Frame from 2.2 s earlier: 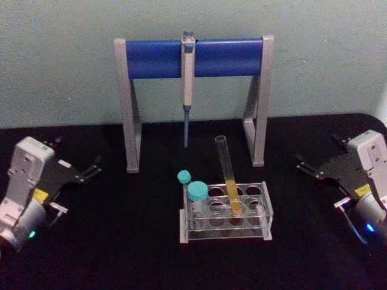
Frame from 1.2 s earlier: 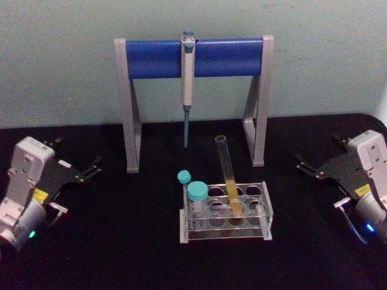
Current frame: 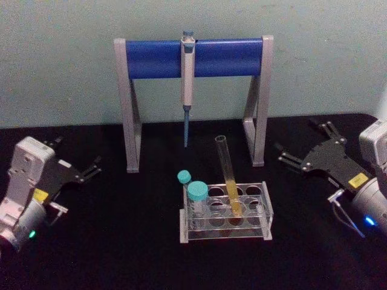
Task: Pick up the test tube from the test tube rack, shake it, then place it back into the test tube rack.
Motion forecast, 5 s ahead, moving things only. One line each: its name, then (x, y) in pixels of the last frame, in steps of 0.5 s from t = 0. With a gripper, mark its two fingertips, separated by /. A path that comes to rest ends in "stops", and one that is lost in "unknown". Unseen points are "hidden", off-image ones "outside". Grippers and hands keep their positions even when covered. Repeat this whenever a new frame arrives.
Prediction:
glass test tube with yellow liquid: (229, 179) (229, 179) (229, 179) (229, 179) (229, 179) (229, 179) (229, 179) (230, 178) (231, 176) (231, 174) (235, 161)
robot's right gripper: (280, 144)/(313, 120) (246, 159)/(274, 129) (227, 167)/(252, 139) (217, 168)/(240, 141) (214, 168)/(237, 143) (214, 169)/(237, 143) (214, 169)/(237, 143) (217, 165)/(233, 147) (223, 159)/(229, 153) (224, 159)/(229, 153) (229, 149)/(234, 143)

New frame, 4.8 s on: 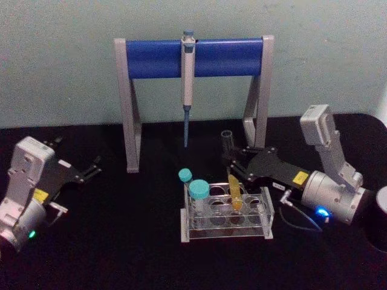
glass test tube with yellow liquid: (232, 170) (241, 146) (242, 135) (248, 136) (263, 158) (269, 134) (255, 123) (256, 140) (276, 136) (270, 138) (256, 142)
robot's right gripper: (226, 155)/(231, 149) (238, 130)/(244, 124) (256, 108)/(263, 102) (234, 118)/(240, 112) (255, 140)/(260, 134) (274, 121)/(280, 115) (255, 103)/(262, 98) (249, 121)/(255, 115) (277, 122)/(283, 116) (267, 103)/(274, 97) (237, 113)/(243, 107)

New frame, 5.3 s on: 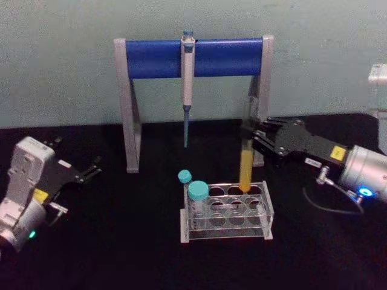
glass test tube with yellow liquid: (248, 144) (276, 134) (257, 121) (242, 134) (245, 135) (242, 141) (239, 152) (238, 156) (235, 164) (233, 170) (232, 174)
robot's right gripper: (244, 126)/(249, 119) (272, 118)/(278, 112) (256, 105)/(263, 99) (240, 116)/(245, 110) (249, 118)/(254, 111) (240, 124)/(245, 118) (237, 135)/(242, 128) (235, 139)/(240, 133) (231, 147)/(236, 141) (228, 154)/(233, 148) (227, 158)/(232, 151)

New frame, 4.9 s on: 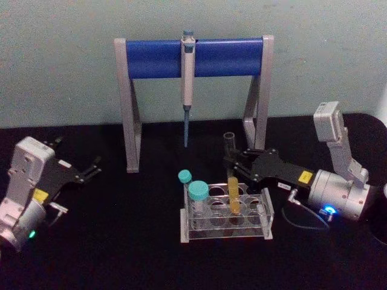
robot's right gripper: (227, 157)/(232, 151) (225, 160)/(230, 154) (225, 161)/(230, 155) (225, 160)/(230, 154) (220, 166)/(233, 149) (217, 170)/(237, 145) (238, 145)/(263, 121) (286, 138)/(318, 126) (287, 160)/(318, 150) stops

